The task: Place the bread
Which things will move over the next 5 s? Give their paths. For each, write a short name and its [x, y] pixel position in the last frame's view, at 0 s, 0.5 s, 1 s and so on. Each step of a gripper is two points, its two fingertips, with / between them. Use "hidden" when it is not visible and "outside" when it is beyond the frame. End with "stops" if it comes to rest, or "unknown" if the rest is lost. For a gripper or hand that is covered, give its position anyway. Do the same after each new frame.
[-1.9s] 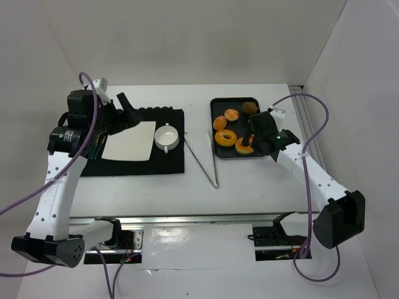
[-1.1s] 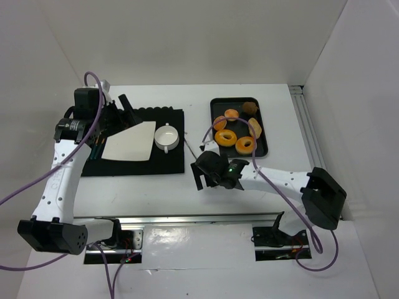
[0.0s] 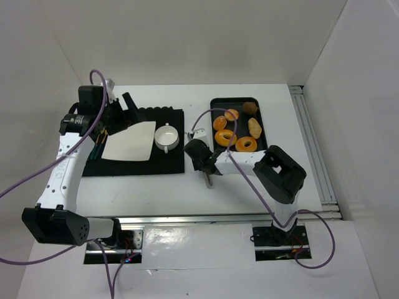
metal tongs: [201, 159] [219, 122] [242, 118] [242, 123] [243, 125] [240, 122] [240, 119] [178, 118] [161, 123] [152, 130] [224, 108]
round bread bun: [231, 115] hidden [231, 115] [231, 115] [231, 115] [231, 114] [226, 109] [155, 107] [138, 120] [130, 136] [130, 136]
robot's left gripper: [127, 127]/[145, 119] [129, 127]/[146, 119] [129, 126]/[146, 118] [129, 126]/[146, 119] [129, 126]/[146, 118] [128, 127]/[145, 119] [128, 127]/[145, 119] [103, 121]/[120, 109] [96, 122]/[113, 110] stops
robot's right gripper: [198, 163]/[204, 161] [212, 127]/[217, 127] [240, 120]/[245, 121] [238, 125]/[247, 128] [237, 127]/[249, 132] [235, 123]/[245, 128] [242, 119]/[245, 121] [178, 114]/[181, 114] [149, 146]/[153, 145] [147, 135]/[157, 133] [221, 108]/[232, 110]

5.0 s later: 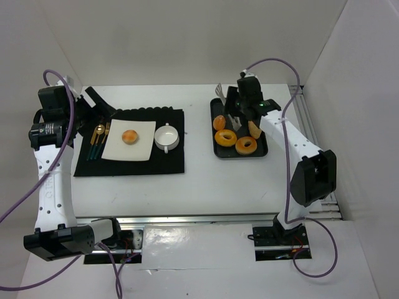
metal tongs: [228, 107] [229, 122] [229, 125] [232, 125] [209, 112] [162, 127] [156, 134] [177, 119] [210, 136] [204, 158] [207, 166]
oval bread roll: [219, 123] [219, 123] [220, 123] [221, 121] [194, 104] [147, 123] [143, 135] stops
robot's left gripper: [98, 122]/[115, 110] [100, 122]/[116, 110] [100, 121]/[116, 109] [100, 121]/[116, 109] [99, 121]/[115, 109] [96, 123]/[113, 110] [96, 123]/[113, 110] [96, 123]/[113, 110] [98, 123]/[115, 110] [101, 127]/[117, 115] [106, 129]/[122, 117]
robot's right gripper: [223, 109]/[235, 111] [226, 125]/[237, 127] [227, 129]/[238, 130] [228, 130]/[235, 131] [216, 112]/[223, 112] [160, 130]/[166, 128] [154, 139]/[165, 135] [163, 128]/[175, 124] [207, 144]/[219, 141] [198, 161]/[217, 155] [218, 130]/[241, 131]

